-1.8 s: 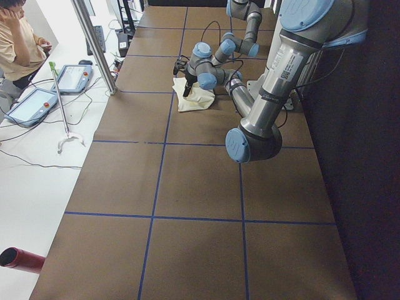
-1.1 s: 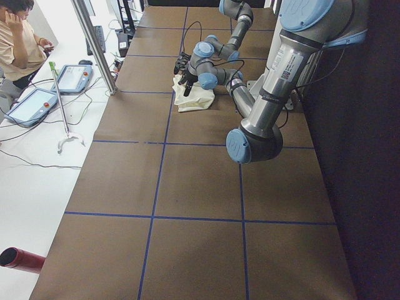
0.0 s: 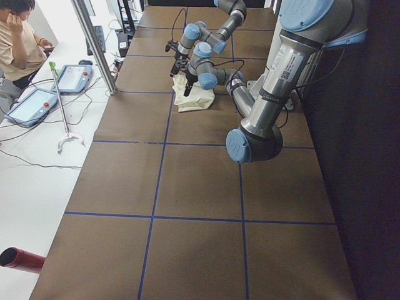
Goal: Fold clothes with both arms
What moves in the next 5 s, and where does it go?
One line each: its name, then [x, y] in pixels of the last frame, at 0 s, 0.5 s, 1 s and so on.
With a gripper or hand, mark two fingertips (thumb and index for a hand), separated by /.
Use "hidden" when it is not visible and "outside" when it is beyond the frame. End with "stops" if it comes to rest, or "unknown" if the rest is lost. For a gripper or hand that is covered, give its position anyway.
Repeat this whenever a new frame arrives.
hand on the left: [17, 20]/[14, 14] [17, 21]/[13, 14] [17, 21]/[13, 14] [17, 21]/[12, 14] [17, 21]/[12, 14] [17, 20]/[12, 13] [19, 22]/[14, 16] [24, 25]/[20, 22] [36, 34]/[35, 34] [54, 48]/[59, 51] [56, 49]/[61, 52]
hand on the right: [46, 46]/[52, 46] [46, 46]/[52, 46] [46, 46]/[52, 46] [46, 46]/[52, 46] [46, 46]/[52, 46] [46, 46]/[52, 46] [47, 46]/[53, 46] [48, 46]/[54, 45] [52, 42]/[58, 42] [58, 37]/[64, 36] [63, 38]/[70, 37]
robot's left gripper: [185, 96]/[189, 84] [185, 96]/[189, 84] [185, 96]/[189, 84] [185, 96]/[189, 84] [188, 97]/[193, 85] [196, 96]/[199, 82] [205, 96]/[208, 82] [206, 100]/[208, 87] [206, 102]/[208, 89] [204, 98]/[206, 84] [191, 95]/[194, 81]
robot's right gripper: [170, 76]/[175, 69] [178, 81]/[182, 75] [178, 78]/[178, 77] [175, 77]/[176, 76] [167, 69]/[171, 63] [166, 63]/[170, 56] [166, 62]/[170, 56] [166, 63]/[170, 56] [166, 63]/[171, 56] [167, 63]/[172, 56] [178, 69]/[181, 62]

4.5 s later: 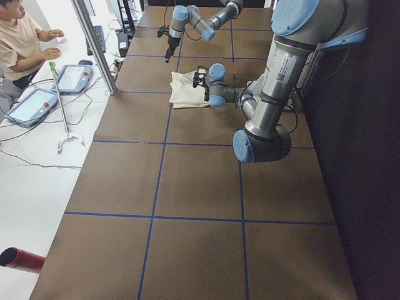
hand on the right: [58, 36]/[64, 35] [64, 38]/[71, 37] [69, 39]/[77, 39] [69, 39]/[77, 39] [69, 39]/[77, 39] [69, 39]/[78, 39] [69, 39]/[77, 39] [69, 39]/[77, 39] [68, 40]/[76, 39] [64, 41]/[71, 42] [60, 43]/[66, 44]
robot's left gripper: [203, 97]/[205, 83] [190, 95]/[194, 81] [187, 92]/[191, 79] [187, 92]/[191, 78] [187, 94]/[191, 80] [179, 97]/[185, 85] [160, 112]/[171, 103] [152, 151]/[166, 139] [163, 182]/[174, 164] [168, 189]/[178, 170] [171, 192]/[180, 173]
robot's right gripper: [168, 63]/[172, 56] [179, 70]/[182, 63] [182, 75]/[183, 67] [177, 73]/[178, 64] [170, 65]/[172, 56] [170, 44]/[171, 37] [181, 15]/[179, 8] [200, 1]/outside [209, 2]/outside [206, 1]/outside outside

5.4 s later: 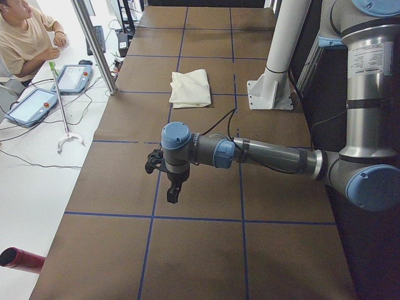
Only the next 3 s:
hand on the left: [55, 49]/[60, 52] [50, 53]/[54, 56] [49, 57]/[52, 60] [51, 60]/[54, 64] stops
hand on the right: [57, 44]/[62, 46] [53, 42]/[54, 46] stops
robot's left gripper: [175, 201]/[184, 181] [179, 214]/[186, 193] [182, 221]/[188, 198] stops

